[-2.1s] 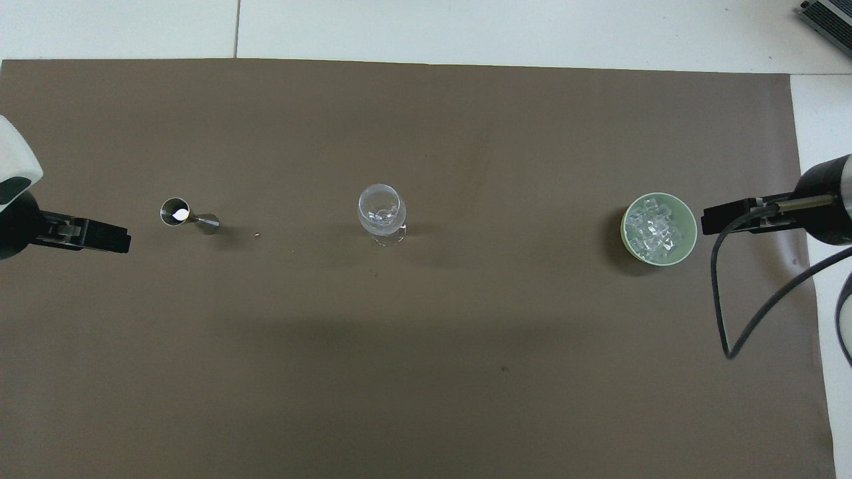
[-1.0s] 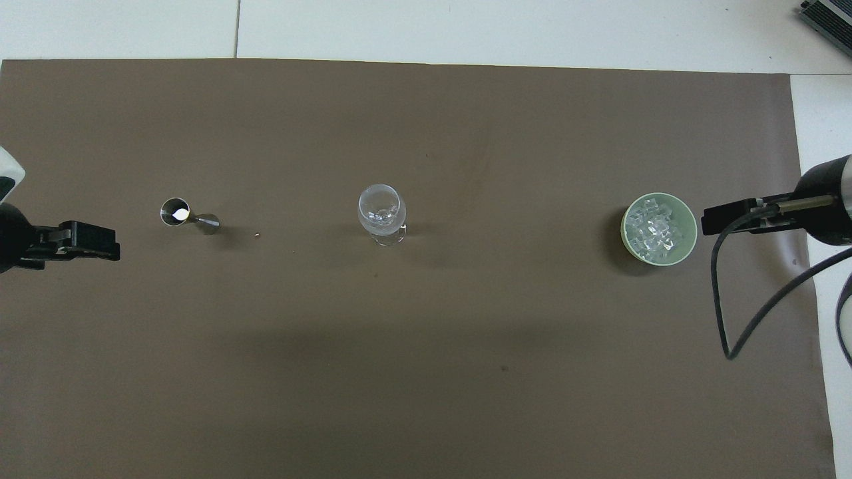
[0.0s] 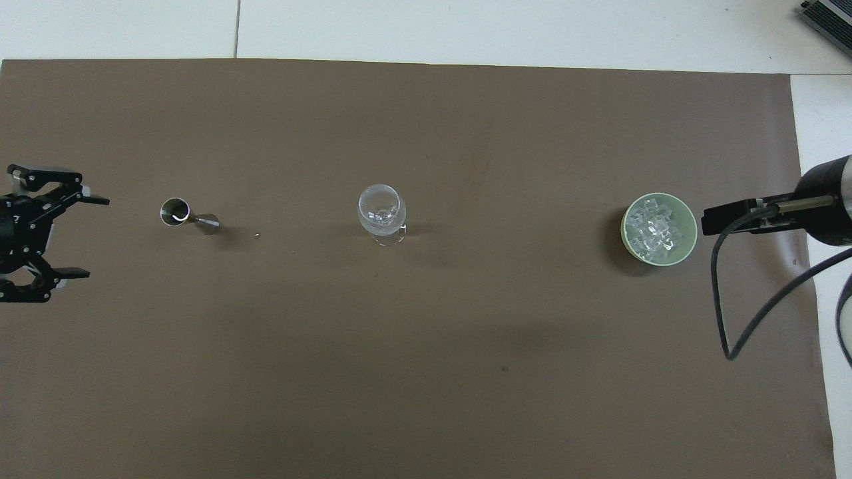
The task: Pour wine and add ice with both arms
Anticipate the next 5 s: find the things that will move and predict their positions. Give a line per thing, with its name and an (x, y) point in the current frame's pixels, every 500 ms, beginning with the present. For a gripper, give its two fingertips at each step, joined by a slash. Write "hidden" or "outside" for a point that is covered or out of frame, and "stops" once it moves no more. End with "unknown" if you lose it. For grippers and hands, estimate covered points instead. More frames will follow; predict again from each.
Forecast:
robot's left gripper: (99, 201)/(81, 268) (67, 193)/(86, 258) (70, 201)/(103, 254) (95, 213)/(130, 253) (118, 222)/(152, 255) (137, 229)/(170, 262) (149, 231)/(184, 259) (167, 221)/(204, 248) (173, 215)/(210, 240) (175, 209)/(207, 229) (183, 209)/(203, 222)

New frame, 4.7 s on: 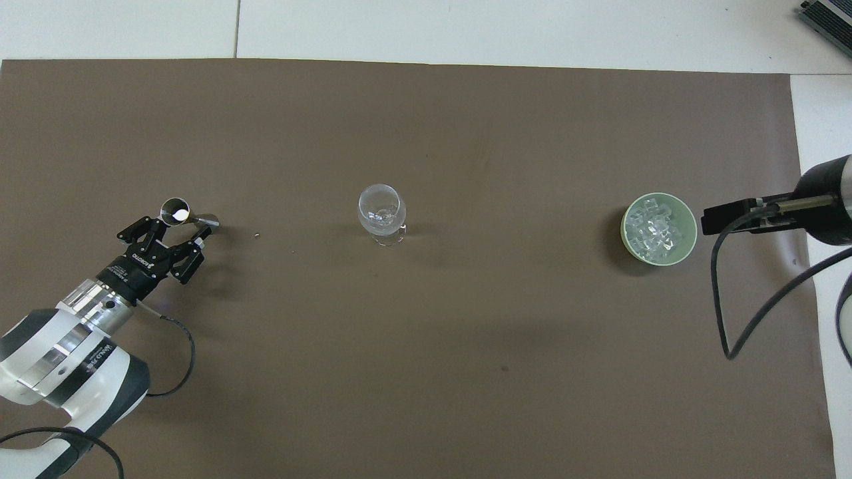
steel jigger: (188, 217) (188, 216) (188, 214) (182, 201) (192, 178) (215, 164) (256, 160) (301, 158) (338, 158) (350, 162) (351, 165)
robot's left gripper: (179, 209)/(205, 225) (189, 211)/(199, 217) (189, 211)/(198, 216) (182, 197)/(191, 202) (192, 173)/(202, 180) (214, 159)/(223, 167) (251, 149)/(261, 158) (301, 154)/(310, 164) (335, 152)/(343, 162) (346, 157)/(354, 168) (346, 156)/(354, 167)

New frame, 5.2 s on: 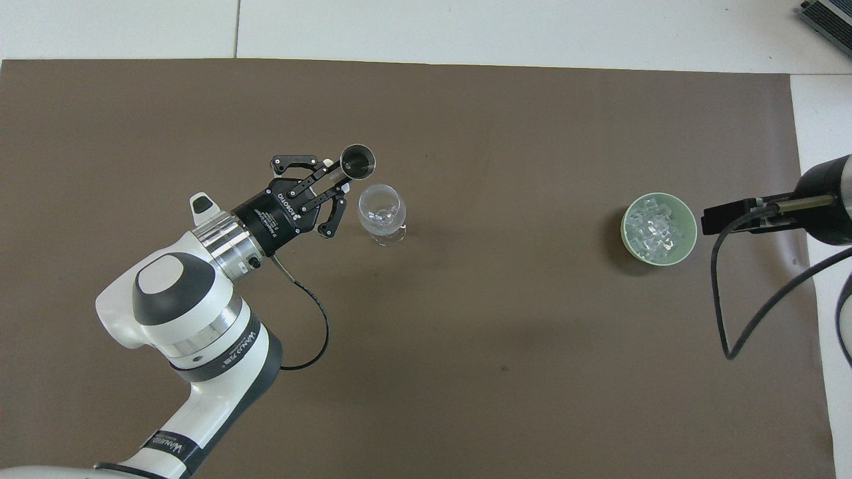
steel jigger: (351, 166) (350, 168) (354, 172) (357, 175) (361, 179) (360, 181) (358, 181) (356, 180) (356, 179) stops

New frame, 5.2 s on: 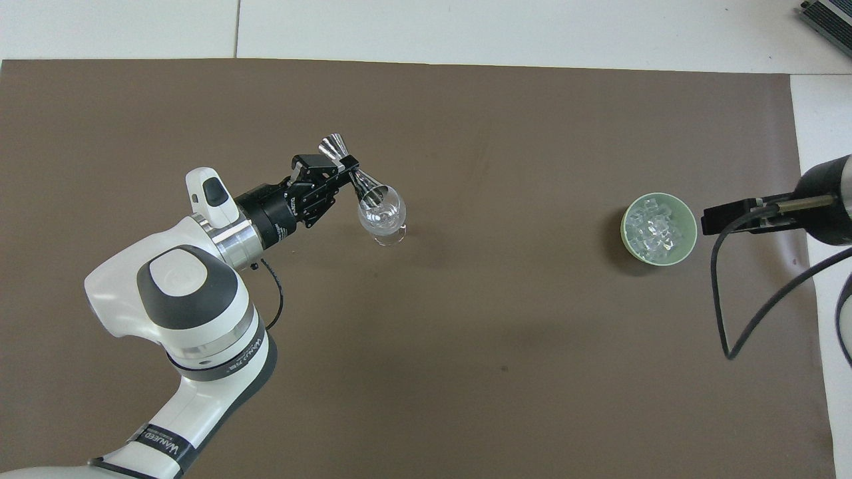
steel jigger: (353, 172) (351, 169) (351, 168) (351, 165) (351, 163) (351, 160) (354, 159) (354, 159) (352, 157) (346, 152) (338, 147)
robot's left gripper: (352, 157)/(352, 166) (352, 156)/(351, 165) (352, 156)/(350, 164) (353, 155)/(350, 163) (350, 151)/(347, 159) (351, 146)/(348, 154) (357, 148)/(354, 156) (354, 147)/(350, 155) (353, 147)/(350, 155) (345, 138)/(344, 148) (329, 129)/(331, 141)

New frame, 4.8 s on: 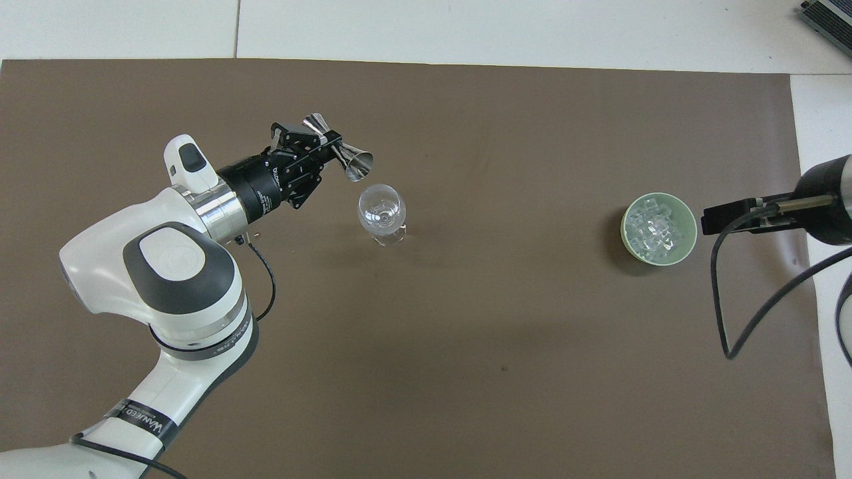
steel jigger: (339, 149) (330, 142) (286, 123) (232, 123) (188, 140) (183, 174) (180, 197) (184, 205) (187, 211) stops
robot's left gripper: (335, 132)/(336, 143) (325, 130)/(330, 142) (280, 121)/(289, 131) (232, 121)/(241, 127) (190, 136)/(198, 142) (186, 172)/(194, 178) (184, 195)/(191, 201) (186, 200)/(193, 206) (188, 208)/(195, 215) stops

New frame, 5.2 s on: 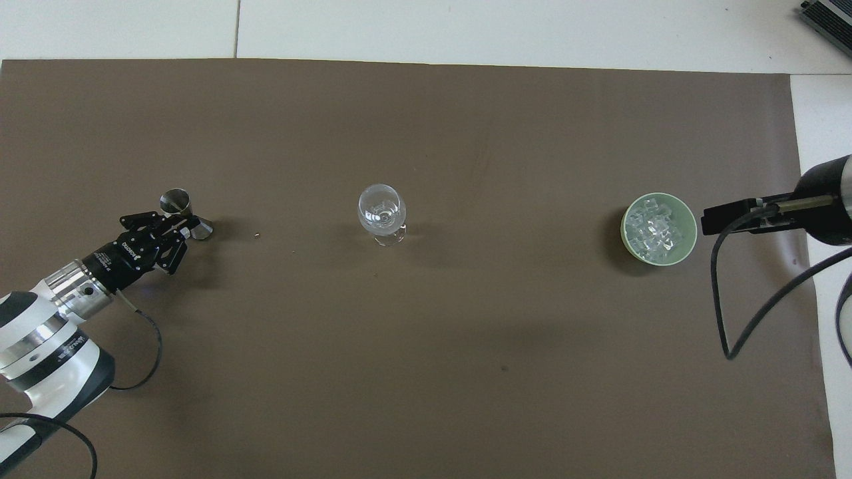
robot's left gripper: (187, 209)/(194, 217) (183, 207)/(196, 220) (174, 203)/(199, 228) (165, 195)/(195, 229) (160, 197)/(185, 239) (139, 196)/(155, 246) (105, 184)/(105, 237) (82, 178)/(65, 228) (62, 179)/(25, 219) (80, 182)/(25, 210) (88, 191)/(18, 203)

